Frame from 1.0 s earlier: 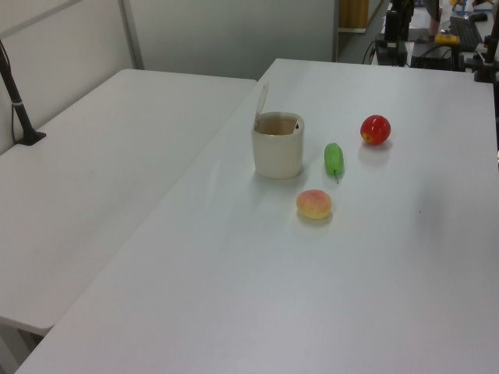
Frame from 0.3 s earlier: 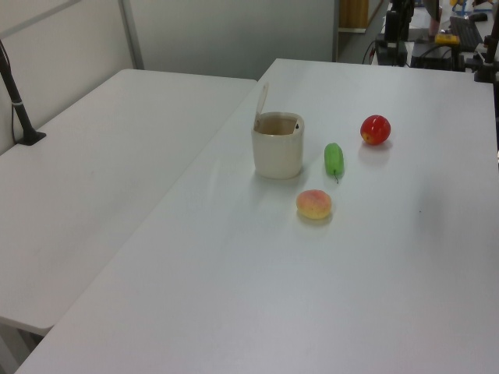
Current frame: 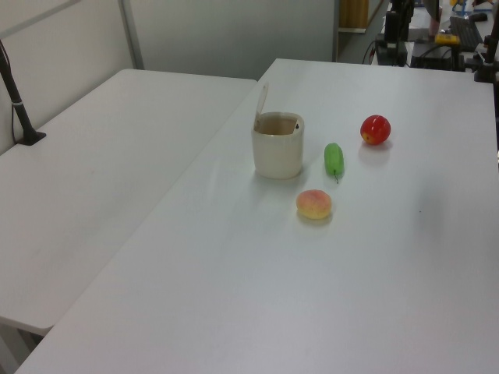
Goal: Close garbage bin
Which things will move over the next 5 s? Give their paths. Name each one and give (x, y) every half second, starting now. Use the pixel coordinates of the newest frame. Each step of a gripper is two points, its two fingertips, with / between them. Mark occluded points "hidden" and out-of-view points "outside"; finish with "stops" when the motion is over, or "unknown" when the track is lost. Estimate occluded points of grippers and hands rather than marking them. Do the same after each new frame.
white garbage bin lid: (261, 105) (261, 105) (261, 105) (261, 105) (261, 105) (261, 105) (261, 105) (261, 105) (262, 106) (268, 111) (275, 119)
gripper: (403, 41)/(392, 57) (400, 42)/(389, 58) (396, 54)/(392, 59) (383, 57)/(383, 57) (335, 55)/(335, 55) (294, 50)/(294, 50) (266, 64)/(266, 64) (251, 79)/(251, 79) (256, 87)/(256, 87) (273, 101)/(272, 101) (286, 110)/(286, 110)

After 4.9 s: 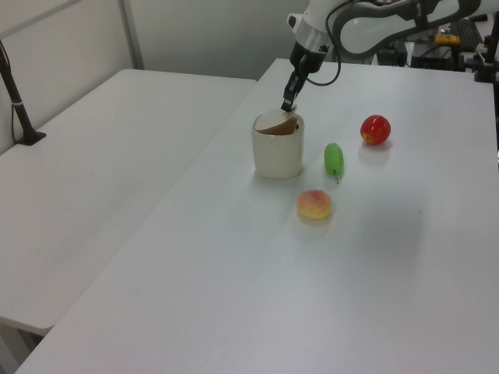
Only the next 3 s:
gripper: (286, 109)/(285, 109) (289, 120)/(289, 120) (290, 123)/(290, 123) (289, 121)/(289, 121) (306, 95)/(306, 95) (353, 79)/(353, 79) (374, 66)/(373, 69)

